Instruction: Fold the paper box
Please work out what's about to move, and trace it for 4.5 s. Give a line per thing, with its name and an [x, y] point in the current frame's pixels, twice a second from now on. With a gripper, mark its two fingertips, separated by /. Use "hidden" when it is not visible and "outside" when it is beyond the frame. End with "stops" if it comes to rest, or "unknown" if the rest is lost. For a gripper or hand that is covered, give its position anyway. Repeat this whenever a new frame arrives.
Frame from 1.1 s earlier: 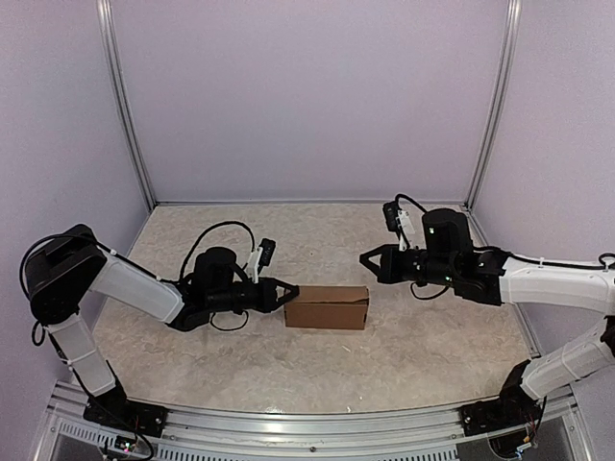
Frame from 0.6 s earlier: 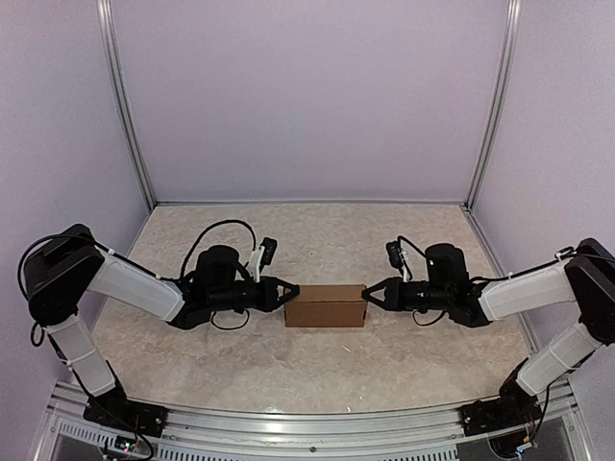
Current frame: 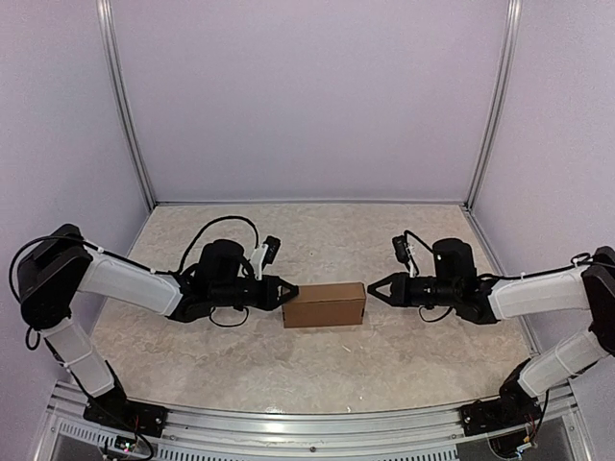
robot's left gripper: [297, 291]/[297, 291] [290, 254]/[290, 254] [291, 262]/[291, 262] [299, 283]/[300, 283] [304, 292]/[304, 292] [304, 291]/[304, 291] [299, 276]/[300, 276] [251, 237]/[275, 241] [204, 210]/[245, 214] [147, 190]/[189, 185]
robot's right gripper: [369, 289]/[369, 289] [350, 304]/[350, 304] [349, 321]/[349, 321] [337, 300]/[337, 300] [327, 295]/[327, 295] [340, 304]/[340, 304] [353, 292]/[353, 292] [360, 270]/[389, 263] [385, 238]/[426, 231] [426, 222]/[471, 214]

